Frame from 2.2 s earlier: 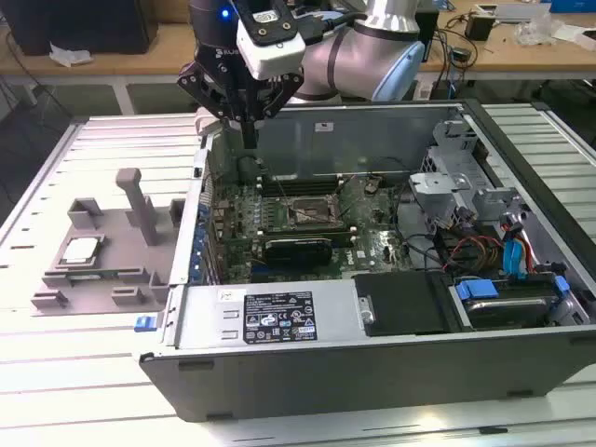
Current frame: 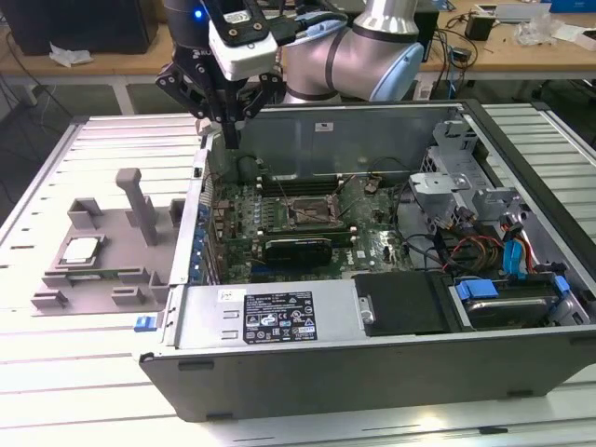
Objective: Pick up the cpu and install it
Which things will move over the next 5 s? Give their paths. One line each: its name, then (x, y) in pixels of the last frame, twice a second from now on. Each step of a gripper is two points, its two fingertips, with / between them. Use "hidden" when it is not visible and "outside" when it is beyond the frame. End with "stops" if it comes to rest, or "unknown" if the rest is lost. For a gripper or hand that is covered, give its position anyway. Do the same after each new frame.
gripper: (235, 145)/(235, 145) (226, 145)/(226, 145) (215, 146)/(215, 146) (207, 146)/(207, 146) (195, 146)/(194, 146) (185, 145)/(184, 145) (169, 146)/(169, 146) (157, 149)/(157, 149) (146, 153)/(146, 153) (133, 155)/(133, 155) (118, 156)/(117, 156)

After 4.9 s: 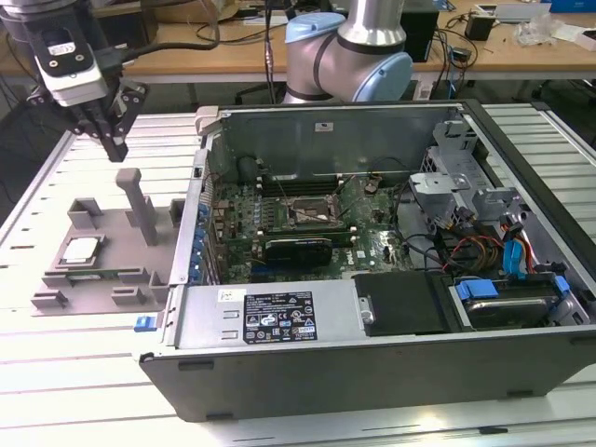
gripper: (121, 156)/(121, 156) (109, 158)/(109, 158) (94, 161)/(94, 161) (87, 166)/(87, 166) (79, 175)/(79, 175) (75, 181)/(74, 181) (75, 181)/(74, 181) (75, 182)/(74, 182) (75, 182)/(74, 182) (74, 184)/(74, 184) (71, 189)/(71, 189)

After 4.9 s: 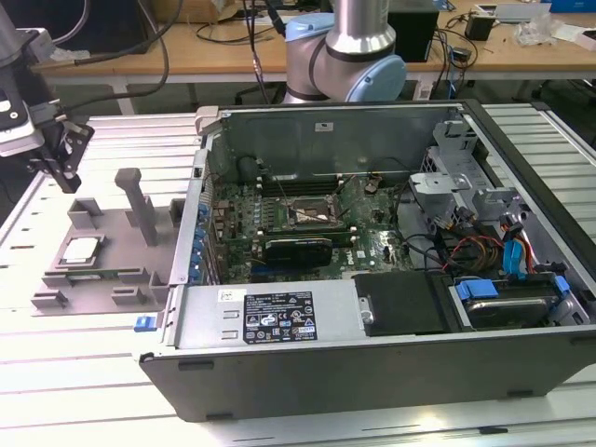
gripper: (71, 188)/(71, 188) (69, 195)/(69, 195) (68, 206)/(67, 206) (68, 217)/(67, 217) (67, 221)/(67, 221) (63, 225)/(63, 225) (62, 232)/(62, 232) (67, 237)/(66, 237) (74, 242)/(74, 242) (75, 243)/(74, 243) (87, 242)/(62, 242)

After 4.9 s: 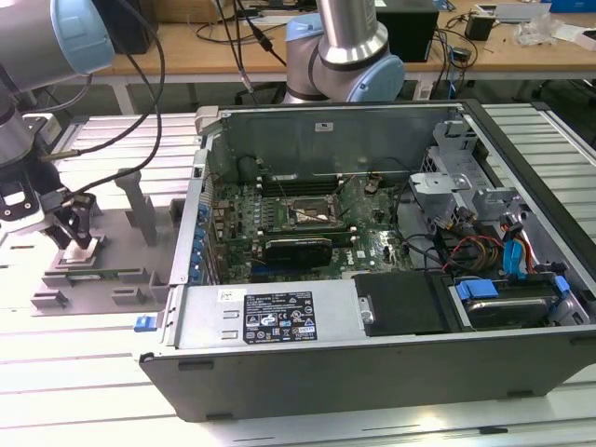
gripper: (83, 243)/(66, 243) (89, 242)/(59, 242) (92, 246)/(63, 246) (92, 245)/(63, 245) (94, 246)/(61, 246) stops

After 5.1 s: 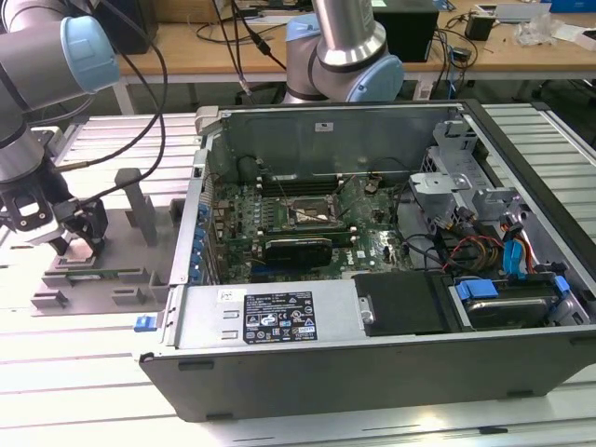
silver square CPU: (80, 250) (80, 250) (79, 249) (77, 248) (74, 244) (71, 240) (68, 235) (64, 231) (61, 226) (54, 216) (48, 207)
gripper: (97, 248)/(64, 249) (97, 248)/(64, 249) (95, 248)/(66, 249) (93, 246)/(65, 247) (91, 242)/(62, 243) (87, 236)/(58, 237) (85, 232)/(55, 233) (82, 227)/(52, 228) (79, 222)/(48, 223) (75, 215)/(43, 216) (68, 204)/(36, 205)

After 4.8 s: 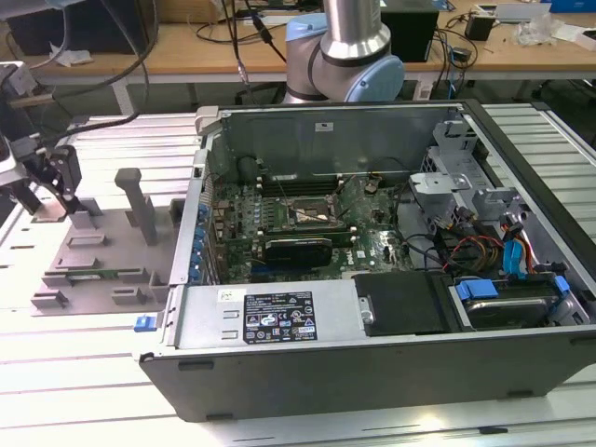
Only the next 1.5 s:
silver square CPU: (50, 210) (44, 201) (38, 193) (34, 185)
gripper: (70, 207)/(38, 208) (65, 199)/(32, 200) (60, 191)/(26, 192) (53, 178)/(18, 180)

